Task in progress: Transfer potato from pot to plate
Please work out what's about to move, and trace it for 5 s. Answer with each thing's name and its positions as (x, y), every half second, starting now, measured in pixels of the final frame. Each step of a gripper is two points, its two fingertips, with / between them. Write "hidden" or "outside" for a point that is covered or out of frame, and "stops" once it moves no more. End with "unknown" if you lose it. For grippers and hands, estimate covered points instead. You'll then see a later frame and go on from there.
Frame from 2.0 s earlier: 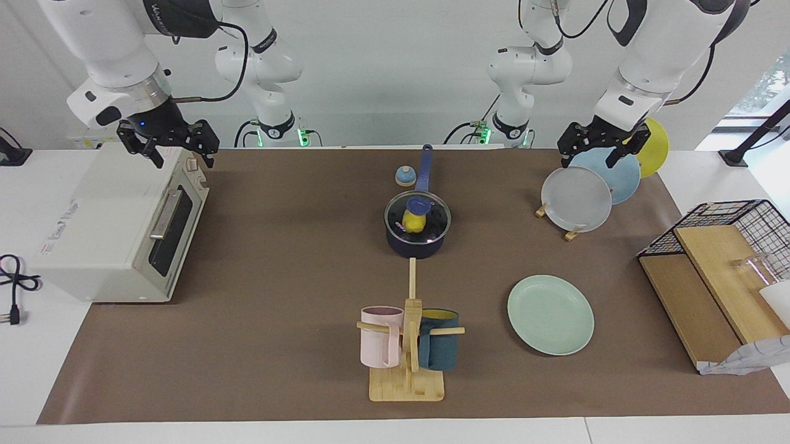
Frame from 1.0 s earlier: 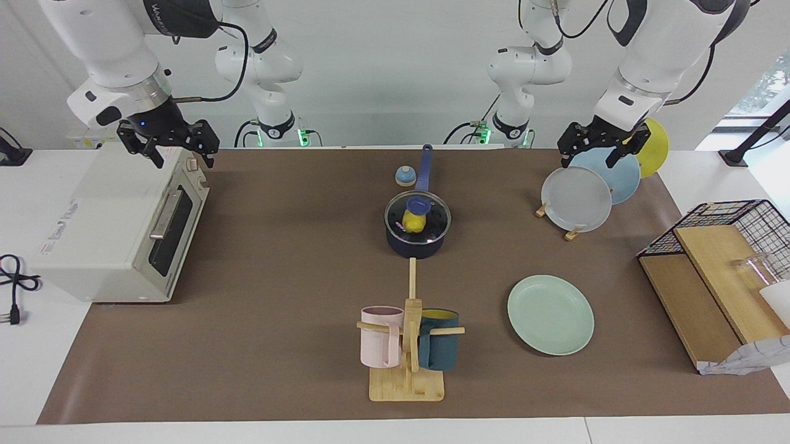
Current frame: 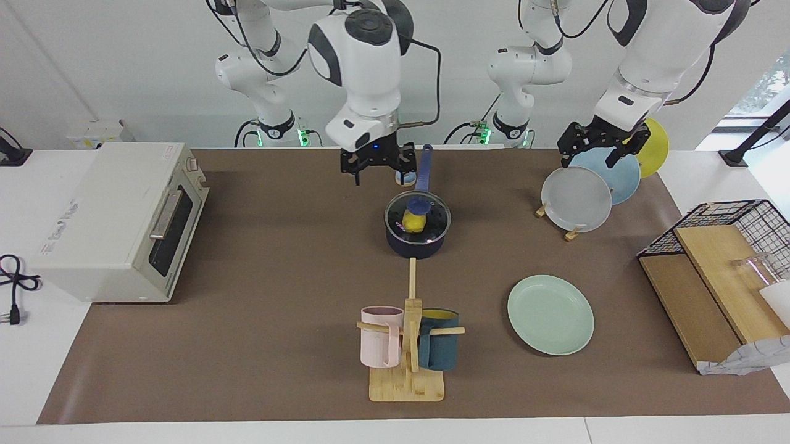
glass lid with blue knob: (417, 217) (417, 217) (417, 217) (417, 217) (417, 217) (417, 217) (390, 221) (309, 237) (245, 253) (249, 254) (253, 254)
robot's left gripper: (566, 166)/(608, 165) (566, 166)/(608, 165) (566, 166)/(608, 165) (566, 166)/(608, 165) (566, 166)/(608, 165) (566, 166)/(608, 165) (566, 166)/(608, 165) (566, 166)/(608, 165) (566, 166)/(608, 165) (545, 160)/(588, 162) (440, 173)/(477, 173)
robot's right gripper: (377, 183)/(416, 184) (395, 197)/(431, 195) (399, 198)/(434, 195) (403, 208)/(437, 204) (405, 211)/(434, 207) (407, 211)/(430, 208) (363, 211)/(388, 207) (264, 234)/(290, 228) (233, 248)/(258, 242) stops

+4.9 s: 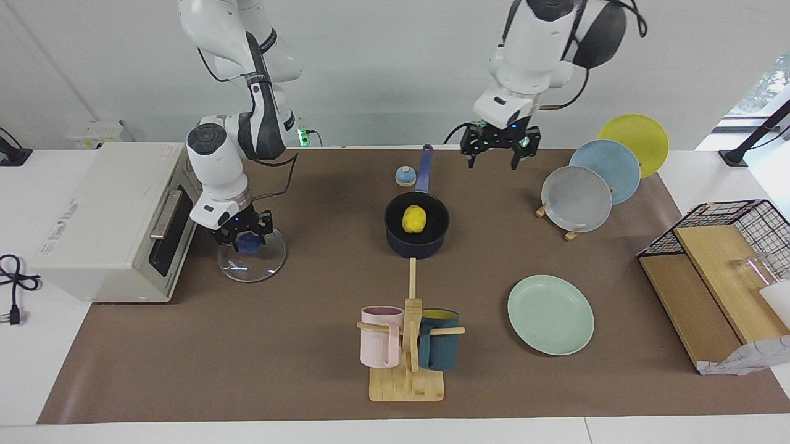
yellow potato: (413, 220) (413, 220) (413, 220) (413, 220) (413, 220) (413, 220) (413, 219) (423, 214) (499, 249) (545, 291) (543, 302)
robot's left gripper: (461, 169)/(500, 170) (409, 192)/(442, 190) (401, 205)/(432, 202) (399, 214)/(429, 210) (397, 220)/(426, 216) (398, 221)/(424, 217) (403, 219)/(422, 216) (422, 212)/(442, 207) (515, 247)/(537, 242) (538, 300)/(558, 297) (534, 300)/(561, 297)
robot's right gripper: (238, 249)/(262, 243) (217, 229)/(257, 223) (192, 192)/(237, 188) (181, 161)/(227, 162) (174, 163)/(219, 164) (175, 162)/(220, 163) (173, 162)/(218, 163) (171, 161)/(216, 163) (164, 161)/(208, 164) stops

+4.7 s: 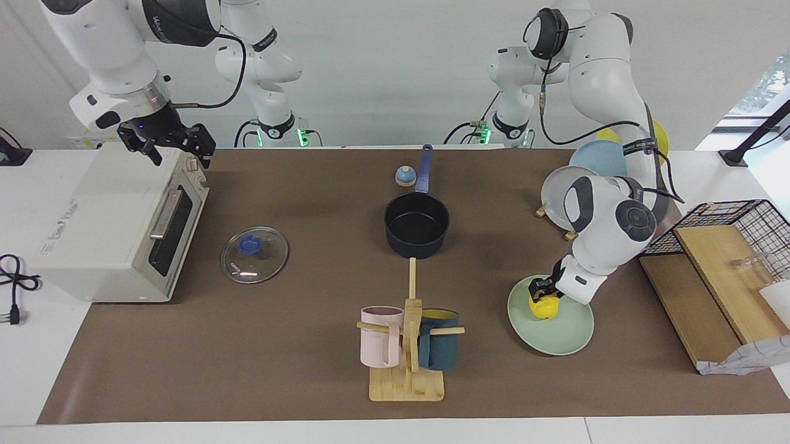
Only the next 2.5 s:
robot's left gripper: (536, 301)/(557, 297) (544, 299)/(578, 295) (594, 214)/(632, 208) (577, 169)/(614, 164) stops

